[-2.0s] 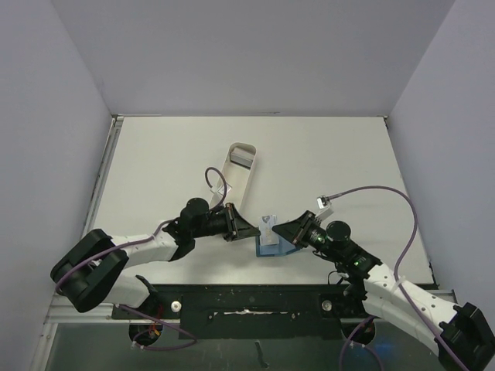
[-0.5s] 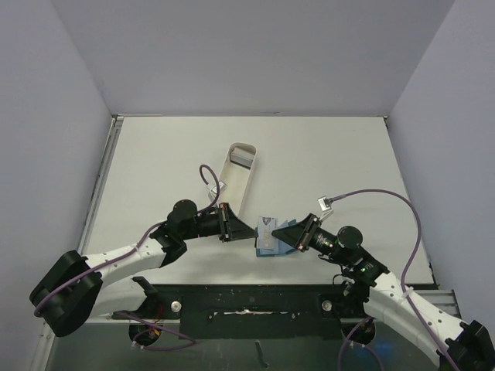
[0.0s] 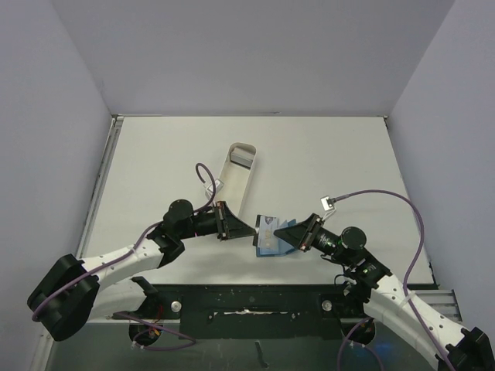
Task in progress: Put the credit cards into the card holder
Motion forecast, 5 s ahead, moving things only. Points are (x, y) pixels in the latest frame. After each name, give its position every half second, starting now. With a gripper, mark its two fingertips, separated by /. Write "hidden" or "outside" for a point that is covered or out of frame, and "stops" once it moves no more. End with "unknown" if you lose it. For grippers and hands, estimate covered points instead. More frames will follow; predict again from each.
black credit card: (262, 231) (257, 229) (249, 226) (260, 232) (272, 230) (277, 233) (278, 234) (279, 240) stops
silver credit card: (268, 233) (270, 233) (281, 236) (291, 235) (299, 237) (301, 241) (303, 244) (303, 245) (302, 245) (302, 246) (307, 235)
robot's left gripper: (256, 232)/(256, 232) (249, 228)/(249, 228) (242, 228)/(242, 228) (256, 232)/(256, 232) (266, 231)/(266, 231) (274, 234)/(274, 234) (272, 235)/(272, 235) (274, 242)/(274, 242) stops
robot's right gripper: (275, 232)/(275, 232) (277, 233)/(277, 233) (285, 237)/(285, 237) (298, 233)/(298, 233) (303, 235)/(303, 235) (304, 241)/(304, 241) (306, 244)/(306, 244) (306, 245)/(306, 245) (305, 245)/(305, 245) (305, 246)/(305, 246) (308, 234)/(308, 234)

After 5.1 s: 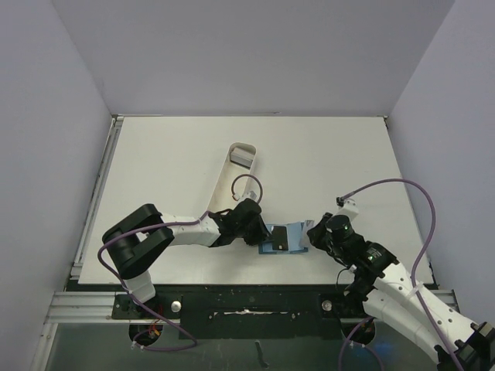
black credit card: (280, 238) (279, 238) (278, 238) (281, 236) (282, 236) (284, 236) (285, 236) (286, 235) (288, 235) stops
robot's left gripper: (273, 239)/(273, 239) (272, 239)/(272, 239) (272, 240)/(272, 240) (275, 237)/(275, 237) (276, 238)/(276, 238) (277, 238)/(277, 238) (280, 237)/(280, 237) (280, 235)/(280, 235) (283, 235)/(283, 235) (283, 234)/(287, 234) (284, 234)/(288, 233)

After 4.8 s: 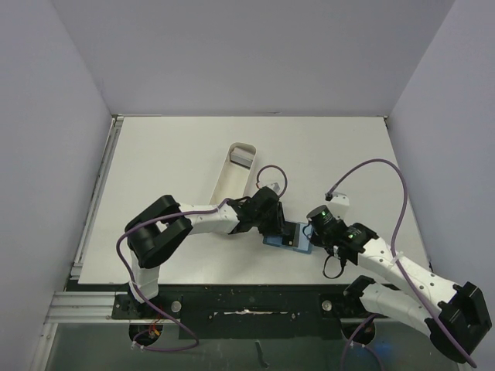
black credit card: (291, 234) (290, 233) (290, 233) (294, 233) (296, 233) (299, 234) stops
silver credit card: hidden hidden hidden hidden hidden hidden hidden hidden (309, 220) (300, 227) (298, 233)
robot's left gripper: (284, 234)/(288, 233) (283, 233)/(288, 232) (284, 232)/(289, 232) (289, 230)/(294, 230) (291, 231)/(296, 232) (295, 229)/(300, 230) (297, 235)/(301, 235) (294, 233)/(299, 233) (283, 230)/(287, 230) (270, 233)/(271, 233) (270, 236)/(270, 236)
robot's right gripper: (316, 235)/(316, 235) (323, 233)/(323, 233) (320, 232)/(320, 232) (319, 234)/(319, 234) (318, 233)/(318, 233) (318, 233)/(318, 233) (317, 231)/(317, 231) (321, 228)/(321, 228) (317, 221)/(317, 221) (300, 223)/(300, 223) (300, 233)/(300, 233)

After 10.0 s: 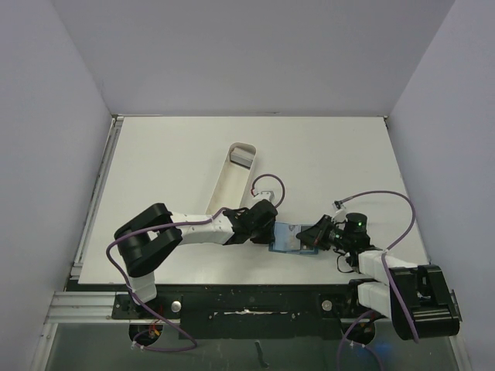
robot's left gripper: (274, 240)/(274, 240) (275, 240)/(275, 240) (276, 241)/(277, 241) (278, 241)/(278, 241) (277, 242)/(277, 242) (277, 242)/(278, 242) (277, 242)/(277, 242) (276, 239)/(278, 239) (279, 235)/(285, 235) (283, 234)/(290, 234) (283, 236)/(290, 236)

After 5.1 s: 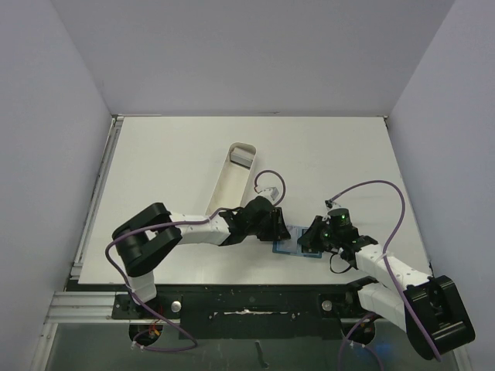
robot's left gripper: (283, 237)/(290, 237) (281, 236)/(288, 236) (282, 236)/(288, 236) (287, 235)/(290, 235) (295, 234)/(298, 234) (300, 233)/(302, 233) (304, 233)/(307, 233) (294, 228)/(300, 229) (236, 185)/(243, 184) (199, 193)/(206, 191) (190, 205)/(197, 204)
robot's right gripper: (298, 241)/(299, 241) (298, 241)/(298, 241) (298, 240)/(298, 241) (298, 240)/(298, 241) (297, 240)/(298, 240) (303, 236)/(306, 237) (321, 219)/(324, 221) (322, 217)/(328, 220) (309, 199)/(319, 201) (271, 163)/(282, 161) (243, 152)/(251, 146)

